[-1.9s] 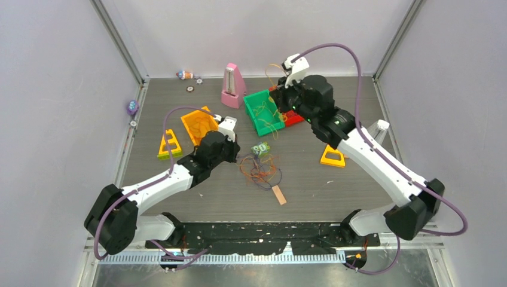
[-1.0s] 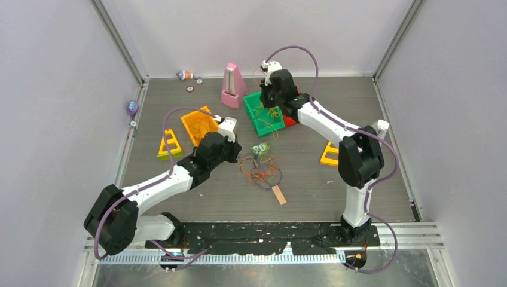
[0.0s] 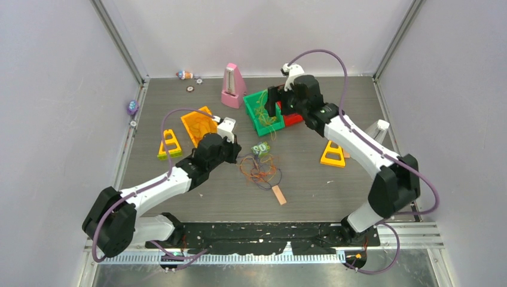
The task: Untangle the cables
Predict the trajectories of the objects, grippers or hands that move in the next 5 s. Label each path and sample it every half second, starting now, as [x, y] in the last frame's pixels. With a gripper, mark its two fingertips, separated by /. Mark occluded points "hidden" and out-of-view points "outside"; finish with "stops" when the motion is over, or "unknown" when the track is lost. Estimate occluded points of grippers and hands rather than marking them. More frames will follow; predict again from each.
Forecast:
orange cable: [258, 169] [259, 170] [259, 172] [258, 172] [257, 170] [255, 165] [252, 165] [253, 165] [250, 156] [249, 165] [248, 169]
purple cable: [264, 172] [264, 172] [264, 173] [263, 174] [262, 173] [262, 173] [261, 175] [259, 177] [252, 177] stops
yellow cable: [261, 170] [261, 170] [260, 173] [259, 174] [258, 173] [256, 169] [252, 172] [253, 179] [249, 183] [245, 185] [242, 185]
robot's left gripper: [240, 147]/[241, 147] [233, 146]/[252, 154] [241, 159]/[256, 168] [237, 167]/[250, 172] [235, 163]/[248, 169] [236, 156]/[247, 167] [248, 156]/[256, 168] [254, 171]/[264, 178] [238, 180]/[249, 184] [222, 159]/[242, 167] [238, 153]/[254, 167]
robot's right gripper: [265, 107]/[285, 102] [271, 151]/[288, 143] [262, 160]/[274, 151] [262, 177]/[267, 173] [263, 171]/[264, 171] [260, 154]/[260, 154] [255, 155]/[255, 155] [251, 145]/[251, 145] [269, 116]/[269, 115] [267, 134]/[268, 133] [257, 146]/[257, 145]

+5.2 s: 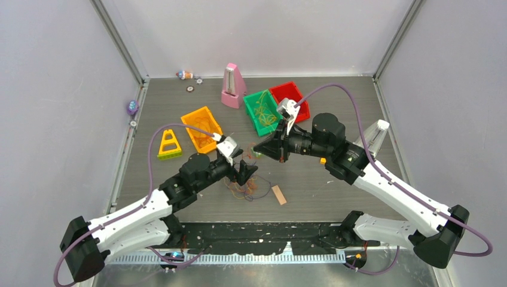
orange cable: [248, 170] [247, 169] [243, 163] [235, 155] [225, 143] [222, 140] [220, 136] [231, 143] [241, 151] [245, 153] [247, 148]
yellow cable: [241, 185] [240, 184] [239, 183] [236, 180] [233, 177] [241, 184] [247, 184] stops
robot's left gripper: [243, 152]/[257, 166] [245, 145]/[252, 151] [241, 146]/[242, 147] [233, 133]/[234, 134] [211, 113]/[212, 113] [174, 97]/[176, 96] [180, 98]/[181, 97] [218, 129]/[219, 129] [234, 142]/[234, 142] [235, 138]/[236, 139] [245, 141]/[246, 142]
robot's right gripper: [254, 148]/[255, 147] [253, 149]/[253, 149] [251, 160]/[262, 145] [247, 174]/[260, 163] [239, 181]/[252, 172] [263, 175]/[271, 172] [275, 167]/[277, 166] [265, 159]/[265, 159] [257, 147]/[258, 146] [255, 142]/[255, 142] [252, 139]/[252, 139]

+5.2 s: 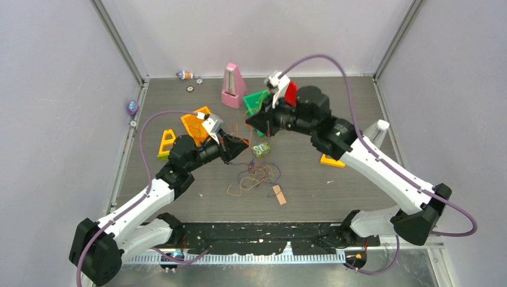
orange cable: [248, 144] [243, 139] [240, 137] [240, 138] [240, 137] [238, 141] [236, 156] [229, 146] [215, 131] [204, 126] [207, 133]
robot's left gripper: [248, 142]/[249, 143] [247, 138]/[248, 139] [241, 135]/[245, 138] [239, 133]/[246, 138] [244, 132]/[253, 140] [243, 124]/[244, 125] [210, 127]/[211, 127] [199, 115]/[200, 115] [188, 70]/[189, 69] [164, 62]/[165, 62] [183, 90]/[184, 90]
robot's right gripper: [247, 121]/[247, 121] [243, 109]/[244, 109] [239, 120]/[240, 119] [235, 123]/[236, 122] [233, 124]/[234, 124] [241, 132]/[250, 127] [268, 145]/[284, 140] [273, 147]/[289, 141] [258, 170]/[274, 161] [260, 181]/[275, 173] [271, 173]/[283, 168]

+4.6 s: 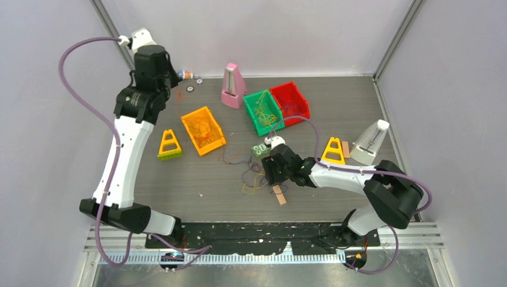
orange cable: [204, 128] [209, 135] [212, 140] [214, 142] [215, 143] [215, 142] [217, 140] [218, 136] [217, 135] [216, 136] [214, 140]
robot's left gripper: [170, 72]/[170, 71] [187, 94]/[187, 94] [203, 120]/[203, 120] [204, 132]/[215, 128] [193, 128]/[212, 122] [198, 162]/[215, 155] [210, 154]/[210, 154] [207, 114]/[207, 113] [201, 130]/[202, 130] [192, 130]/[203, 129] [191, 119]/[214, 115]
robot's right gripper: [267, 177]/[279, 172] [272, 172]/[284, 168] [273, 171]/[285, 166] [273, 169]/[285, 165] [273, 169]/[286, 164] [269, 172]/[282, 166] [266, 171]/[280, 164] [265, 171]/[278, 165] [265, 171]/[278, 165] [265, 171]/[279, 165] [244, 167]/[258, 157]

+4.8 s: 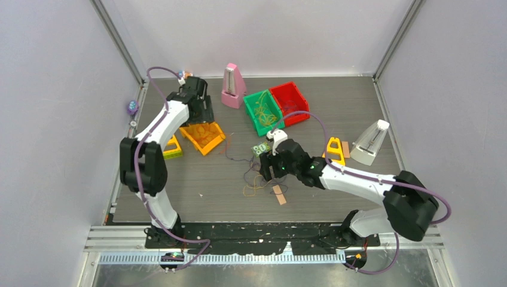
orange cable: [214, 140] [214, 140] [214, 140] [215, 140] [216, 140] [215, 139] [214, 139] [213, 137] [208, 134] [202, 131] [203, 133]
purple cable: [257, 172] [259, 173] [260, 174] [263, 175] [274, 179] [280, 179] [283, 179] stops
yellow cable: [257, 182] [257, 183] [256, 183] [255, 184] [260, 182] [268, 178] stops
robot's left gripper: [190, 126]/[209, 122] [189, 135]/[212, 130] [187, 139]/[209, 133] [195, 144]/[216, 138] [209, 153]/[229, 150] [217, 147]/[237, 151] [232, 145]/[251, 153] [239, 144]/[249, 150] [222, 135]/[223, 135] [199, 120]/[200, 120] [198, 132]/[200, 132]
robot's right gripper: [261, 172]/[275, 164] [233, 164]/[243, 155] [227, 163]/[234, 156] [247, 170]/[247, 169] [266, 170]/[267, 170] [284, 157]/[284, 157] [273, 160]/[274, 160] [266, 152]/[266, 152] [280, 151]/[281, 150] [280, 154]/[280, 154] [279, 154]/[280, 154]

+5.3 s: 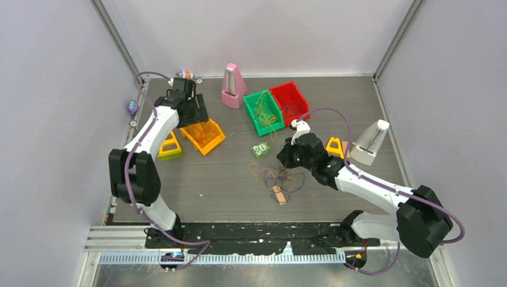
purple cable: [284, 180] [284, 179] [284, 179] [283, 176] [283, 175] [283, 176] [283, 177] [283, 177] [281, 163] [287, 159] [288, 159]
yellow cable: [271, 178] [271, 178] [272, 178] [275, 178] [276, 178] [280, 178] [283, 177] [284, 176] [271, 162] [259, 159] [252, 160]
robot's left gripper: [189, 125]/[205, 121] [202, 129]/[226, 127] [231, 155]/[250, 163] [243, 154]/[259, 165] [245, 154]/[262, 165] [251, 156]/[266, 168] [254, 157]/[270, 168] [263, 167]/[267, 170] [247, 160]/[248, 160] [204, 150]/[205, 150] [200, 151]/[201, 151]
robot's right gripper: [278, 156]/[279, 156] [277, 150]/[278, 150] [286, 155]/[289, 154] [287, 164]/[308, 162] [287, 169]/[306, 168] [285, 172]/[301, 172] [292, 168]/[293, 168] [293, 167]/[294, 167] [313, 156]/[314, 157] [342, 154]/[342, 154] [330, 144]/[331, 144]

